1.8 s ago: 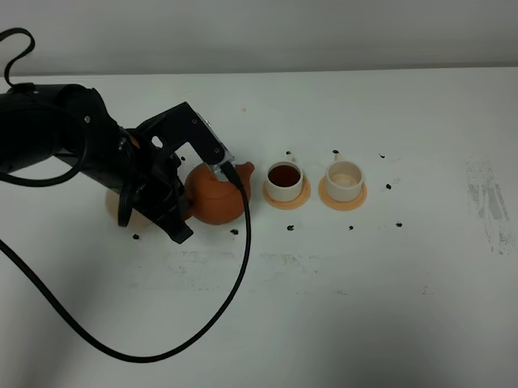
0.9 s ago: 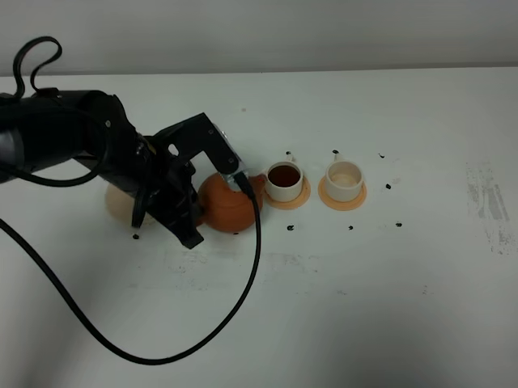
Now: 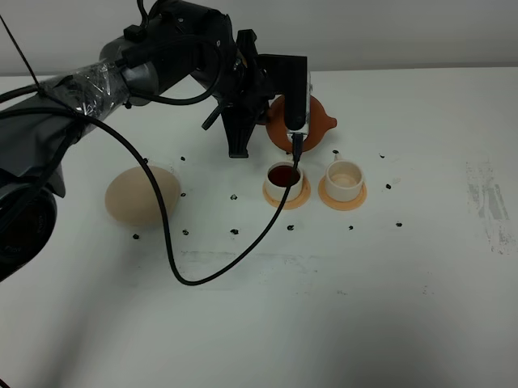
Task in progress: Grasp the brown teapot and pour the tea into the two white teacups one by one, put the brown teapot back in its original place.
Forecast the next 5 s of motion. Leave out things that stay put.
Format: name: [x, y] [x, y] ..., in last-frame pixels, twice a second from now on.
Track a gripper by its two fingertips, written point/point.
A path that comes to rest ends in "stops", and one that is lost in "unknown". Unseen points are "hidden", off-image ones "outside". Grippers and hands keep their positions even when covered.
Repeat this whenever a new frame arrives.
brown teapot: [296, 123] [301, 124] [306, 124] [305, 126] [309, 126] [311, 126] [313, 127] [317, 125] [321, 123] [322, 121] [324, 120]
black robot gripper: [265, 123]/[265, 113] [267, 118]/[271, 108] [274, 112]/[278, 103] [275, 109]/[281, 101] [280, 106]/[287, 98] [285, 103]/[292, 96] [288, 102]/[296, 95] [294, 99]/[302, 92] [300, 96]/[308, 90] [302, 94]/[310, 88] [305, 93]/[313, 86]

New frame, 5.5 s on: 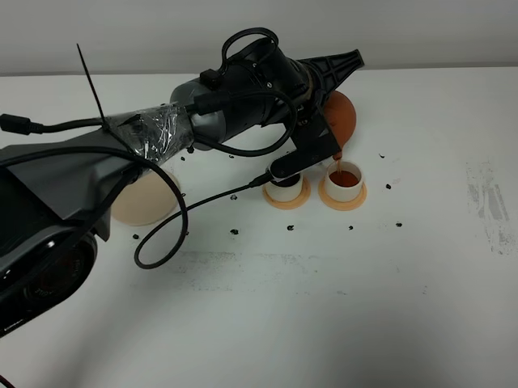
brown teapot: [325, 120] [325, 121] [325, 121] [327, 120] [330, 119] [334, 117] [332, 110] [318, 127] [298, 208] [292, 215] [278, 202]
black robot gripper: [308, 92]/[316, 86] [309, 93]/[318, 88] [311, 93]/[320, 88] [313, 92]/[322, 87] [318, 91]/[327, 86] [320, 88]/[329, 84] [311, 82]/[320, 76] [280, 120]/[285, 109] [262, 218]/[260, 206] [257, 229]/[253, 218] [246, 220]/[240, 209]

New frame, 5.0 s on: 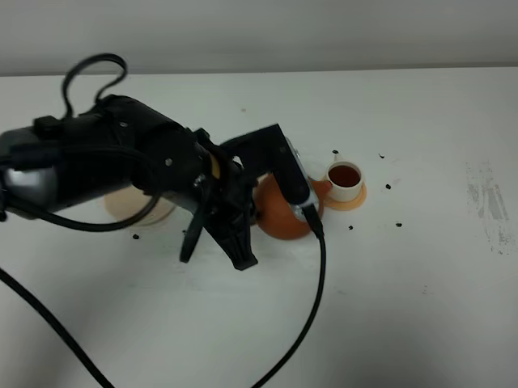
brown teapot: [288, 205] [166, 168] [121, 171] [127, 181] [133, 188] stops
black robot gripper: [255, 222]/[249, 211] [142, 193]/[133, 185] [101, 197]/[92, 190] [108, 207]/[99, 200] [115, 213]/[102, 202] [112, 200]/[89, 175] [52, 171]/[42, 143] outside outside outside outside

